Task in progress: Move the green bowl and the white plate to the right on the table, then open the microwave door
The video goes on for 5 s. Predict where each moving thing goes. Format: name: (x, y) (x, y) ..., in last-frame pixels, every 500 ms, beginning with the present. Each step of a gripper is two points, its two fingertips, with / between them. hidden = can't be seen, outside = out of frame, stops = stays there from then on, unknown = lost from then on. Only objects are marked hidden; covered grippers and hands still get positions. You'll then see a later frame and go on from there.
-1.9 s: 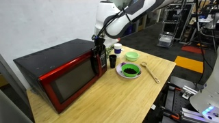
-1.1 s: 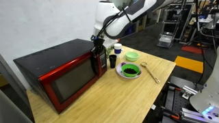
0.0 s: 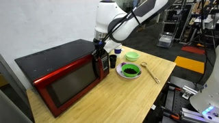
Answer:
red microwave door: (72, 83) (71, 84) (72, 86) (75, 89) stops
gripper: (99, 60)/(97, 62) (100, 62)/(98, 63) (102, 63)/(100, 65) (109, 69)/(106, 71) (111, 69)/(107, 72) (113, 43)/(104, 50) (112, 38)/(106, 43) (110, 44)/(105, 46) (108, 48)/(101, 51) stops

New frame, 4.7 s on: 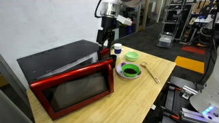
red microwave door: (76, 89) (76, 89) (76, 89) (76, 89) (76, 89) (76, 89) (77, 90) (77, 90) (77, 90) (78, 94) (79, 99)
gripper: (108, 48)/(101, 51) (109, 48)/(101, 51) (110, 50)/(101, 54) (109, 53)/(100, 59) (106, 53)/(98, 58) (106, 55)/(97, 61) (104, 55)/(95, 61) (103, 53)/(94, 59) (105, 57)/(96, 63) (103, 64)/(94, 71) (101, 69)/(92, 76)

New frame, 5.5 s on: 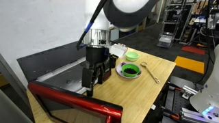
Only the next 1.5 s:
red microwave door: (75, 109) (73, 110) (71, 111) (69, 112)
gripper: (99, 83)/(90, 94) (100, 79)/(92, 89) (104, 55)/(100, 61) (118, 37)/(117, 42)

